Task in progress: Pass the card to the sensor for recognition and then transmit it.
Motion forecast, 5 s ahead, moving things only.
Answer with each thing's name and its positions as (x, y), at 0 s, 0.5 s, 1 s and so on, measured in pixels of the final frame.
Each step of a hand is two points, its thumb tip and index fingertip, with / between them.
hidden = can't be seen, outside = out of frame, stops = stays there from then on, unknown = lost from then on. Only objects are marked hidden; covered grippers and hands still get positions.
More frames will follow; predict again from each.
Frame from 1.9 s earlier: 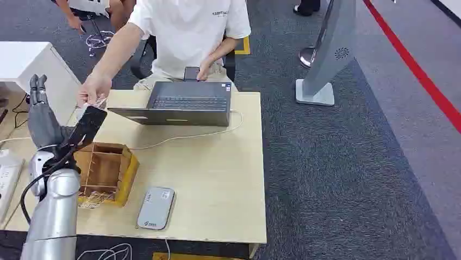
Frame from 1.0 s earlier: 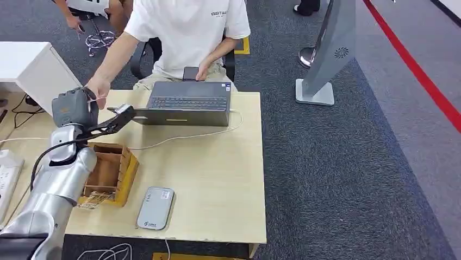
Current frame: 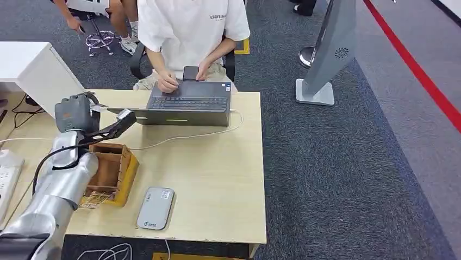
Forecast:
white card: (97, 108) (125, 135) (141, 167) (147, 194) (143, 213) (141, 221) (141, 219) (142, 205) (141, 183) (141, 162) (140, 115)
robot hand: (97, 110)/(95, 99) (119, 140)/(124, 125) (135, 171)/(143, 156) (142, 197)/(150, 183) (138, 213)/(144, 202) (136, 219)/(141, 210) (137, 219)/(141, 210) (137, 206)/(142, 196) (136, 185)/(141, 174) (135, 163)/(141, 152) (134, 119)/(136, 104)
human hand on the left: (177, 84)/(175, 89) (180, 87)/(177, 91) (180, 88)/(178, 92) (180, 88)/(178, 92) (180, 88)/(177, 92) (179, 88)/(176, 92) (179, 88)/(176, 92) (168, 84)/(166, 91) (149, 77)/(148, 89) (130, 70)/(130, 88) (132, 66)/(130, 79)
human hand on the right: (197, 78)/(195, 80) (198, 77)/(195, 80) (198, 77)/(195, 80) (198, 77)/(195, 80) (198, 77)/(195, 80) (197, 78)/(194, 80) (197, 78)/(194, 80) (200, 77)/(196, 80) (204, 77)/(199, 80) stops

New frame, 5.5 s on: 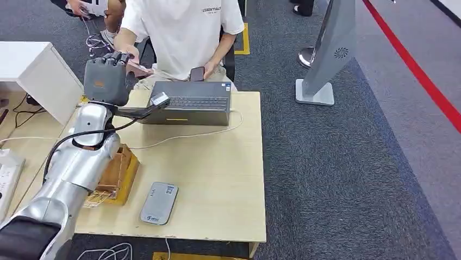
white card: (139, 68) hidden (117, 101) (118, 109) stops
black smartphone: (197, 75) (194, 75) (184, 75) (183, 74) (171, 69) (170, 73) (168, 76) (168, 79) (166, 79) (154, 74) (151, 72)
robot hand: (132, 74)/(131, 57) (140, 93)/(134, 46) (147, 148)/(140, 108) (140, 206)/(137, 175) (120, 232)/(119, 195) (109, 230)/(109, 196) (99, 229)/(100, 196) (90, 229)/(93, 195) (79, 224)/(78, 189) (78, 217)/(77, 182) (88, 212)/(88, 177)
human hand on the left: (135, 62)/(130, 70) (130, 88)/(124, 91) (119, 96)/(109, 99) (115, 92)/(107, 98) (160, 71)/(163, 76) (160, 72)/(162, 78) (159, 75)/(162, 80) (157, 78)/(161, 82) (156, 78)/(160, 82) (145, 74)/(150, 79) (142, 73)/(149, 78)
human hand on the right: (205, 76)/(199, 80) (202, 77)/(196, 80) (190, 78)/(184, 80) (191, 76)/(184, 79) (180, 70)/(176, 75) (171, 32)/(167, 30) (165, 10)/(161, 4) outside outside (233, 86)/(237, 91) (234, 83)/(238, 88)

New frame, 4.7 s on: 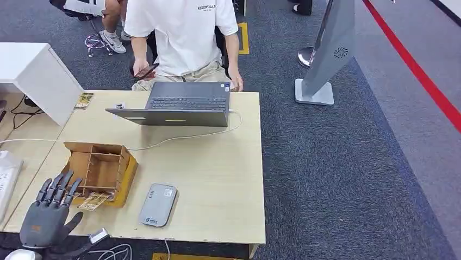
gold picture card: (94, 200) (94, 200) (94, 200) (94, 201) (94, 208) (94, 218) (94, 228) stops
dark grey laptop: (181, 104) (189, 102) (193, 103) stops
black smartphone: (146, 71) (154, 72) (157, 76) (157, 79) (157, 80) stops
robot hand: (81, 213)/(80, 179) (92, 211)/(94, 176) (99, 211)/(102, 177) (102, 208)/(105, 182) (101, 205)/(105, 187) (100, 205)/(104, 190) (98, 204)/(102, 194) (99, 207)/(98, 182) (96, 210)/(89, 176) (78, 215)/(71, 180) (54, 222)/(48, 185)
human hand on the left: (138, 71)/(144, 77) (144, 73)/(152, 79) (146, 78)/(154, 83) (146, 81)/(153, 86) stops
human hand on the right: (233, 86)/(237, 91) (234, 81)/(238, 86) (234, 81)/(239, 86) (234, 82)/(239, 87) (235, 83)/(240, 88) (237, 84)/(241, 89) (238, 85)/(242, 90) (238, 85)/(242, 91) (202, 48)/(203, 44) (171, 16)/(171, 9) (159, 3)/(160, 2)

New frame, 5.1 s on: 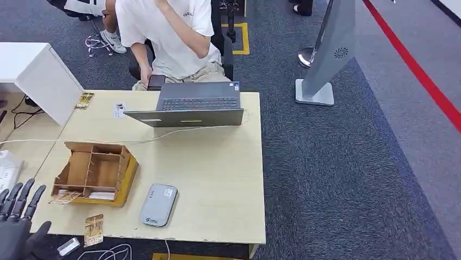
black smartphone: (156, 83) (155, 83) (155, 83) (155, 83) (155, 83) (154, 83) (149, 83) (147, 83) stops
robot hand: (49, 223)/(44, 186) (63, 210)/(60, 175) (76, 210)/(77, 175) (71, 211)/(68, 175) (68, 212)/(65, 175) (66, 212)/(62, 175) (67, 210)/(64, 173) (70, 207)/(66, 171) (70, 203)/(68, 178) (68, 200)/(69, 192) (70, 198)/(72, 190)
human hand on the left: (145, 84)/(151, 88) (145, 84)/(151, 88) (145, 84)/(151, 88) (145, 84)/(151, 88) (145, 84)/(151, 88) (144, 84)/(150, 88) (139, 82)/(145, 87) (136, 80)/(143, 86) (134, 80)/(142, 86) stops
human hand on the right: (156, 1)/(158, 0) (156, 1)/(158, 0) (154, 2)/(156, 0) (156, 2)/(158, 0) (157, 2)/(159, 0) (157, 5)/(158, 1) (153, 17)/(151, 8) (145, 15)/(142, 6) (142, 21)/(140, 18) (151, 46)/(150, 51) (157, 68)/(156, 74)

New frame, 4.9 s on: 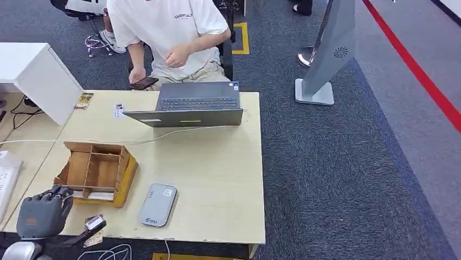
gold picture card: (65, 197) (68, 191) (61, 180) hidden hidden hidden hidden (144, 98) stops
black smartphone: (143, 84) (144, 84) (144, 84) (144, 84) (143, 84) hidden hidden hidden hidden (164, 82) (168, 82)
robot hand: (70, 199)/(71, 191) (73, 192)/(74, 185) (69, 180)/(70, 172) (86, 133)/(86, 124) (102, 86)/(103, 76) (108, 89)/(105, 70) (111, 106)/(104, 75) (115, 123)/(102, 80) outside outside outside
human hand on the left: (132, 80)/(140, 87) (133, 80)/(140, 87) (133, 80)/(140, 87) (132, 81)/(140, 87) (132, 81)/(140, 87) (133, 81)/(140, 87) (135, 82)/(141, 87) (136, 82)/(142, 88) (143, 83)/(149, 87) (156, 83)/(158, 87) (161, 84)/(159, 88)
human hand on the right: (168, 58)/(166, 64) (112, 105)/(115, 113) (105, 135)/(111, 143) (103, 108)/(104, 116) (100, 81)/(97, 89) (109, 80)/(108, 88) (122, 87)/(123, 94) (134, 93)/(138, 101) (157, 85)/(162, 96) (199, 75)/(210, 86) (217, 86)/(235, 93)

